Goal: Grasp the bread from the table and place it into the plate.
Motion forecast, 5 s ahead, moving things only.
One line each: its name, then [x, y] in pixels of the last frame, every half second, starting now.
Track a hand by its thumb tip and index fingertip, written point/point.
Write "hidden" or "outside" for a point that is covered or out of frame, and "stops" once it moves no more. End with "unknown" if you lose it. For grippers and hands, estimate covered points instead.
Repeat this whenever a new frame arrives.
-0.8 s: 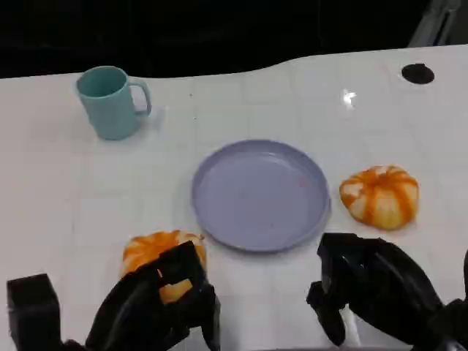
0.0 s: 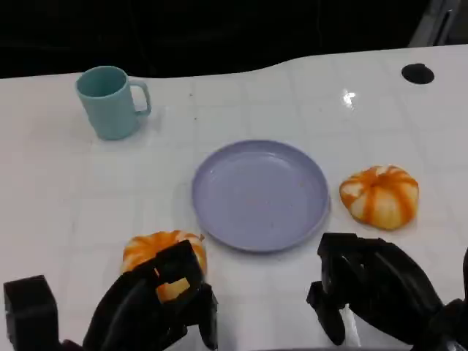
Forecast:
orange-striped bread roll: [164, 266] [164, 266] [164, 266] [164, 266] [164, 266] [166, 265] [162, 259] [150, 238] [177, 199] [218, 172] [243, 175]
left robot hand: [213, 347]/[201, 283] [198, 333]/[202, 259] [184, 318]/[202, 235] [178, 311]/[196, 232] [175, 306]/[189, 235] [174, 295]/[184, 238] [169, 284]/[178, 238] [159, 266]/[163, 223] [184, 231]/[187, 186] [221, 203]/[226, 158] [242, 205]/[252, 159]
right robot hand: [339, 343]/[329, 294] [338, 343]/[328, 294] [337, 342]/[328, 293] [337, 342]/[328, 293] [337, 342]/[328, 293] [338, 342]/[328, 293] [340, 343]/[330, 294] [341, 345]/[330, 296] [339, 348]/[328, 298] [340, 350]/[329, 302] [340, 350]/[329, 303]

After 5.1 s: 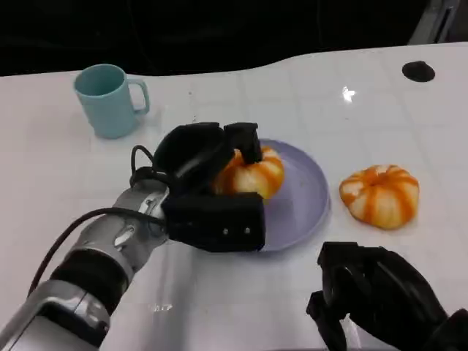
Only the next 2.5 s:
orange-striped bread roll: [247, 177] [250, 197] stops
left robot hand: [246, 206]/[256, 161] [247, 217]/[270, 153] [250, 223]/[270, 148] [247, 233]/[265, 188] [230, 316]/[234, 266] [221, 350]/[219, 295]

